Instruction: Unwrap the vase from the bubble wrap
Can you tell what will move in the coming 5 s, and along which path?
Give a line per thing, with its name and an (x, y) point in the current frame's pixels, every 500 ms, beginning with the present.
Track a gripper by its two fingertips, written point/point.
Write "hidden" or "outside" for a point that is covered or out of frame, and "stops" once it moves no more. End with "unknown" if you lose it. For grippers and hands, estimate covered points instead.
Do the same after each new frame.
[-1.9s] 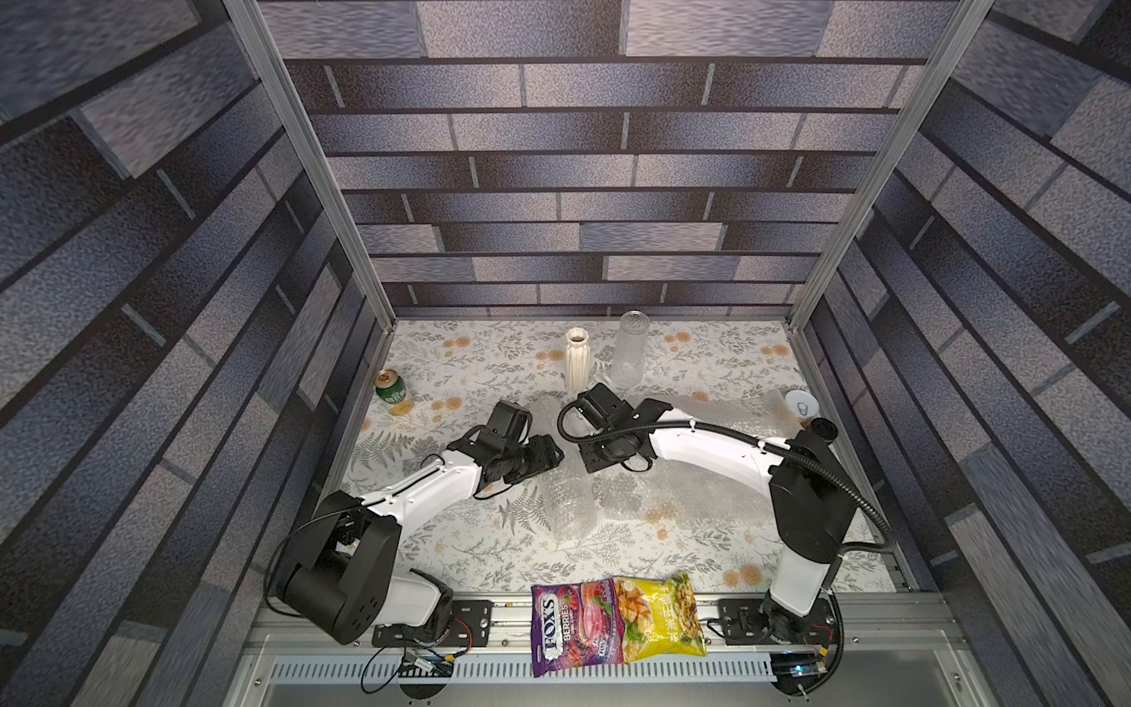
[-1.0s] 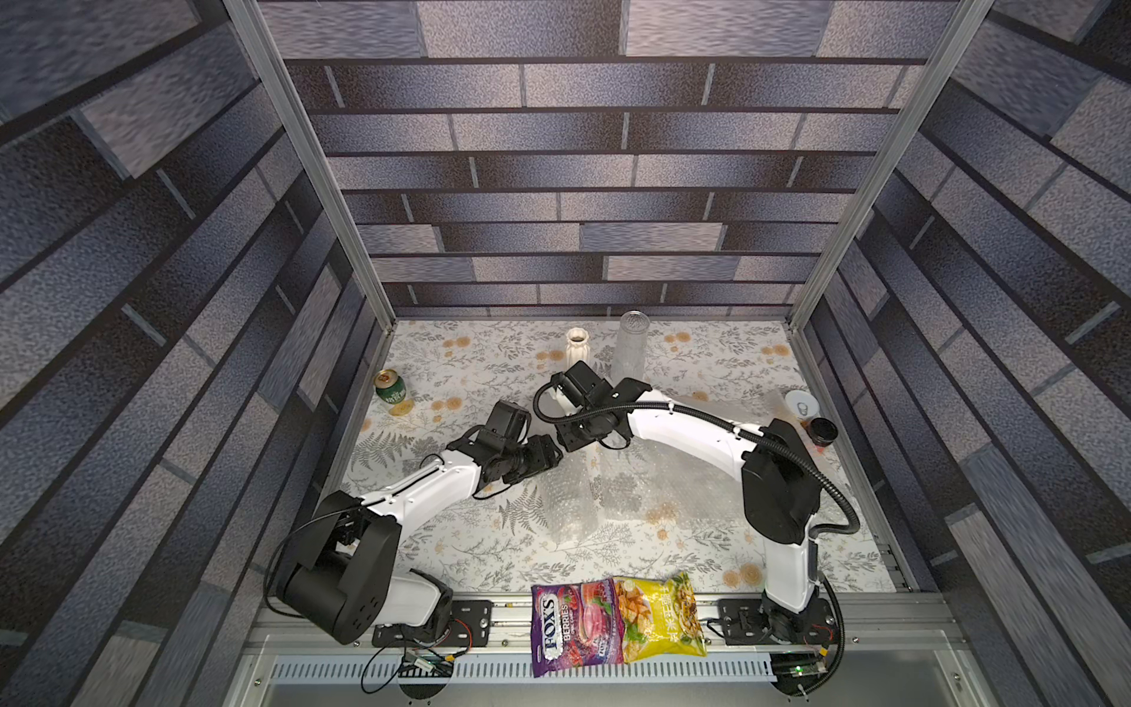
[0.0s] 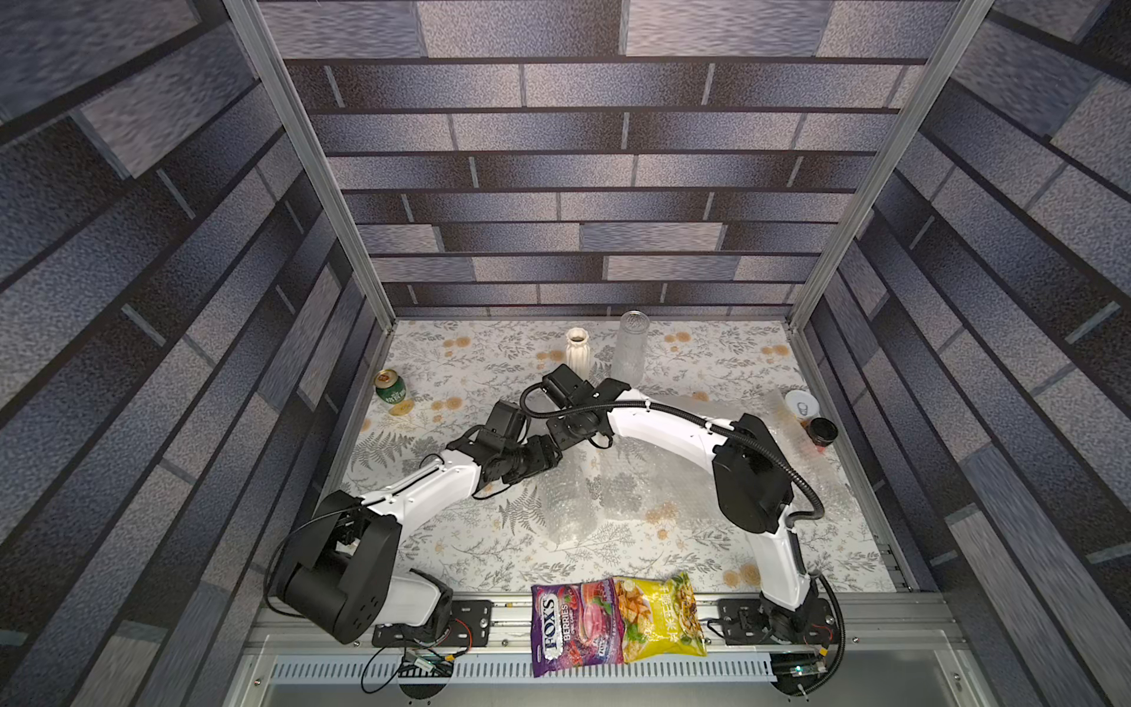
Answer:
robot's right gripper: (563, 433)/(565, 432) (576, 426)/(577, 425) (579, 429)/(589, 425) (580, 453)/(594, 447) (577, 468)/(593, 464) (579, 477)/(594, 473) (583, 478)/(591, 476) (592, 480)/(594, 479) (599, 481)/(600, 481) (602, 480)/(603, 480) (615, 478)/(616, 477)

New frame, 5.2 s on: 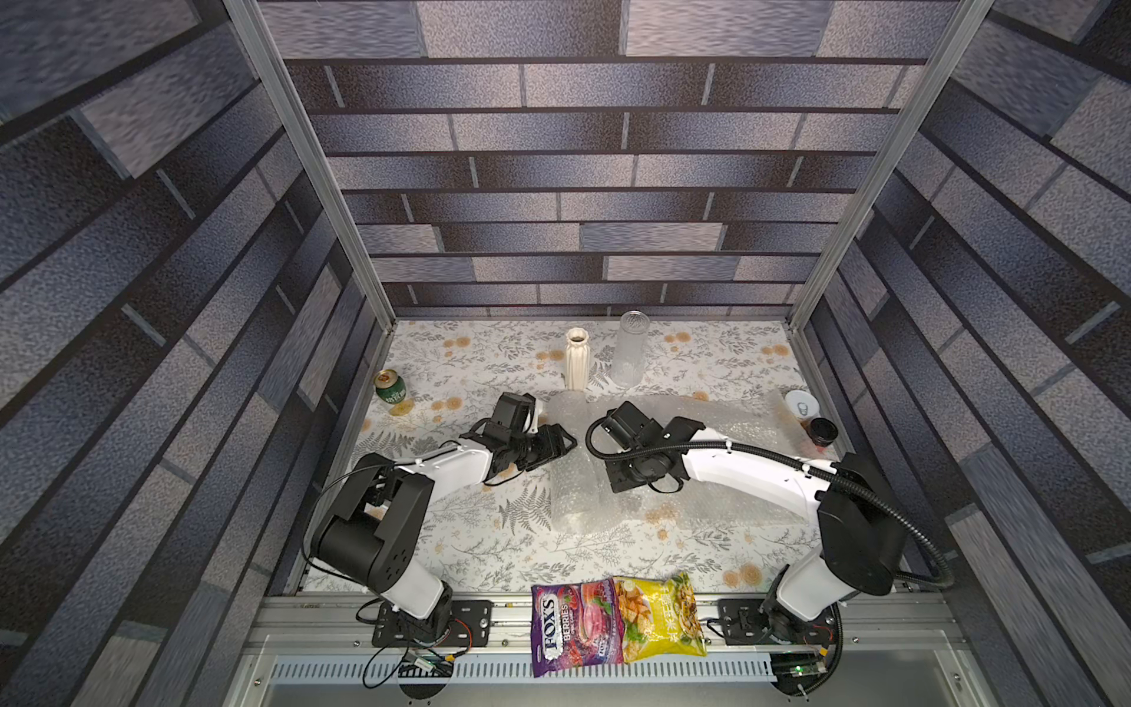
clear glass vase: (573, 479) (567, 480) (565, 482) (565, 483) (573, 483) (594, 481) (615, 477) (626, 474) stops
bubble wrap sheet: (581, 477) (578, 477) (577, 477) (581, 477) (593, 476) (619, 474) (640, 470) stops
robot's left gripper: (551, 455)/(573, 445) (532, 458)/(558, 447) (522, 459)/(548, 450) (543, 461)/(570, 455) (544, 464)/(572, 458) (568, 454)/(595, 449) (593, 446)/(619, 443) (614, 427)/(639, 426) (594, 431)/(620, 430) (568, 447)/(595, 444) (590, 450)/(618, 449)
robot's right gripper: (616, 478)/(617, 478) (616, 477)/(617, 477) (616, 475)/(617, 475) (624, 474)/(625, 474) (646, 472)/(647, 472) (672, 467)/(673, 467) (696, 463)/(697, 463) (700, 467)/(701, 467) (703, 466)/(704, 466) (687, 464)/(688, 464) (661, 453)/(661, 453)

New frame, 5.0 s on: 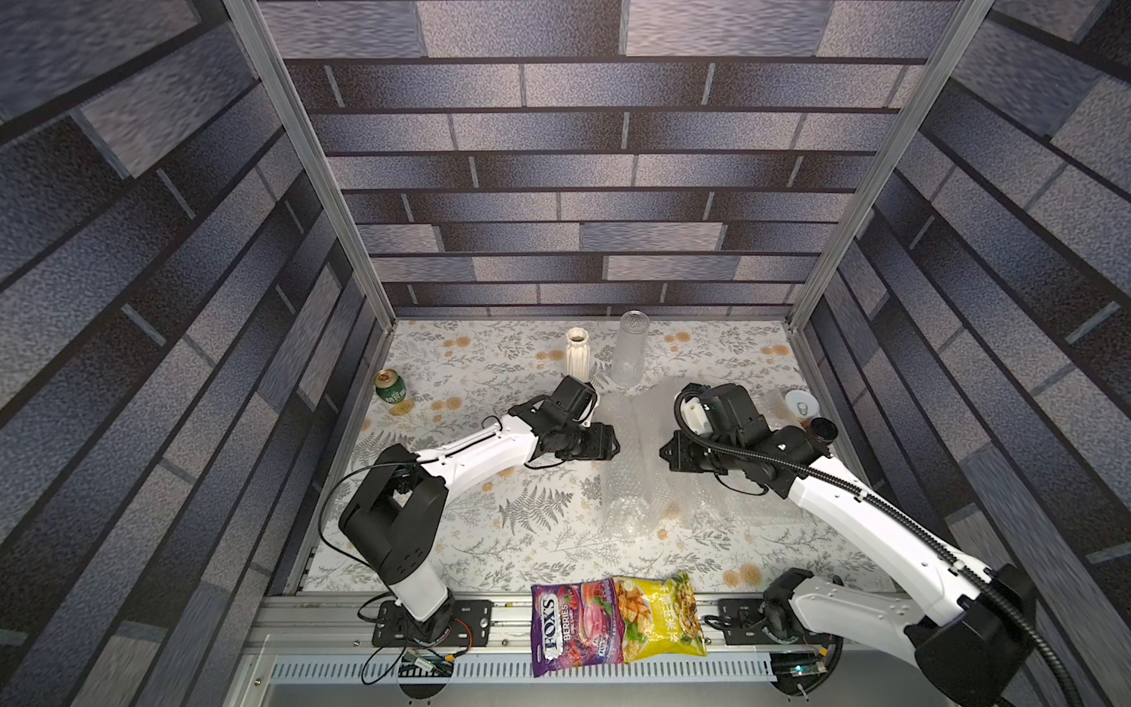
clear glass vase: (624, 474) (594, 475) (581, 472) (590, 468) (609, 464) stops
bubble wrap sheet: (645, 465) (629, 465) (631, 463) (649, 460) (668, 457) stops
robot's left gripper: (590, 450)/(618, 449) (576, 456)/(603, 454) (555, 458)/(582, 453) (558, 455)/(584, 451) (585, 441)/(611, 437) (587, 438)/(613, 435) (554, 431)/(583, 428) (505, 428)/(540, 420) (483, 432)/(521, 422) stops
robot's right gripper: (661, 453)/(661, 453) (661, 443)/(662, 443) (693, 448)/(694, 448) (722, 449)/(723, 449) (746, 443)/(747, 443) (745, 454)/(746, 455) (734, 449)/(760, 453) (699, 427)/(729, 428) (612, 429)/(642, 426) (599, 426)/(629, 424) (596, 425)/(629, 423)

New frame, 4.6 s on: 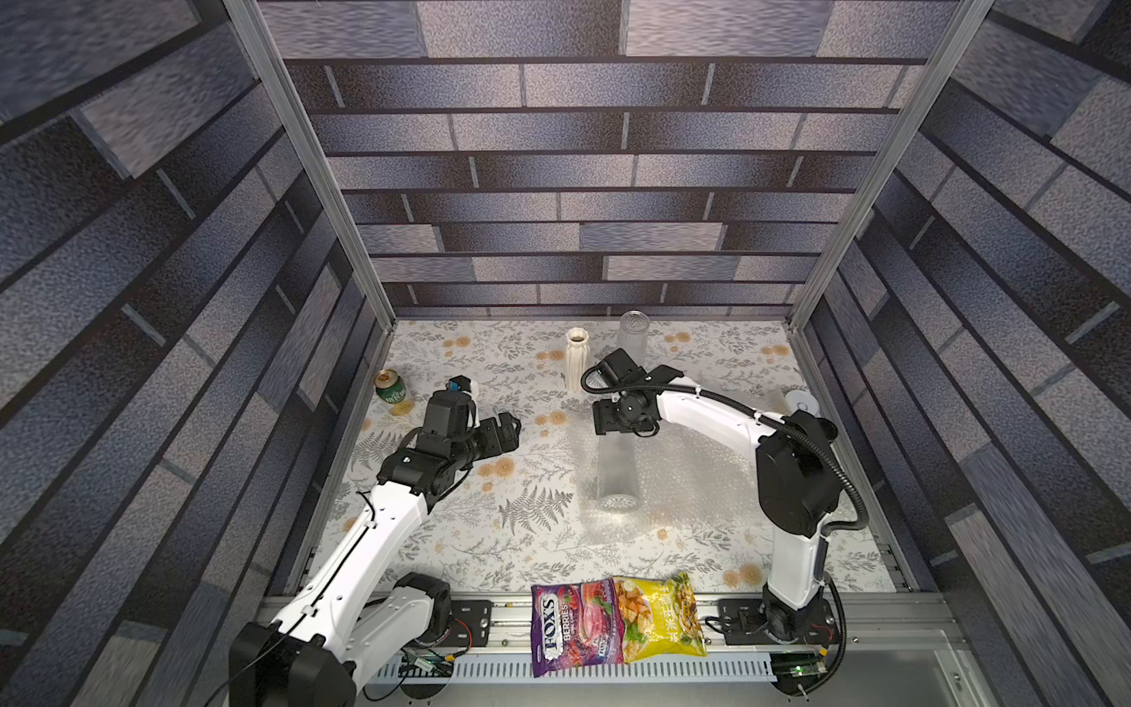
clear glass vase: (615, 461) (615, 461) (616, 461) (621, 462) (633, 466) (642, 470) (631, 466) (595, 445) (549, 409) (532, 391) (526, 382)
robot's left gripper: (481, 435)/(519, 425) (478, 436)/(516, 425) (483, 438)/(519, 427) (488, 440)/(522, 430) (499, 442)/(533, 432) (506, 440)/(539, 430) (510, 438)/(543, 428) (487, 439)/(518, 423) (470, 445)/(500, 424) stops
robot's right gripper: (598, 426)/(629, 424) (596, 428)/(628, 425) (595, 429)/(624, 426) (598, 426)/(626, 423) (611, 420)/(640, 418) (618, 426)/(647, 422) (610, 425)/(638, 417) (573, 412)/(599, 397) (520, 386)/(543, 368) (492, 375)/(512, 355) (502, 350)/(522, 334)

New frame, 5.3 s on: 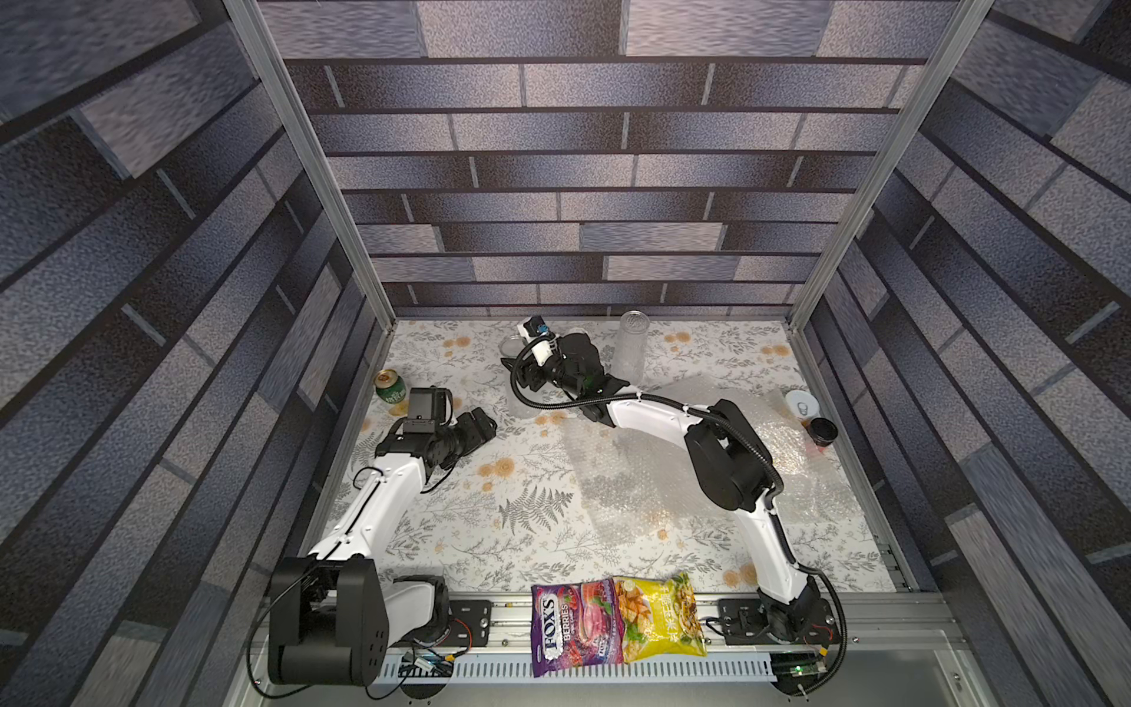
robot's left gripper: (465, 446)/(495, 425) (465, 446)/(495, 425) (465, 445)/(494, 424) (463, 445)/(493, 423) (461, 443)/(491, 422) (458, 443)/(489, 422) (453, 431)/(485, 411) (424, 405)/(466, 389) (401, 433)/(442, 415) (420, 423)/(461, 413) (429, 414)/(469, 408)
robot's right gripper: (502, 358)/(522, 341) (506, 362)/(526, 345) (511, 365)/(531, 347) (512, 368)/(539, 348) (516, 368)/(546, 345) (529, 375)/(561, 350) (623, 351)/(669, 338) (721, 386)/(771, 391) (731, 396)/(778, 406) (728, 400)/(774, 408) (721, 411)/(764, 415)

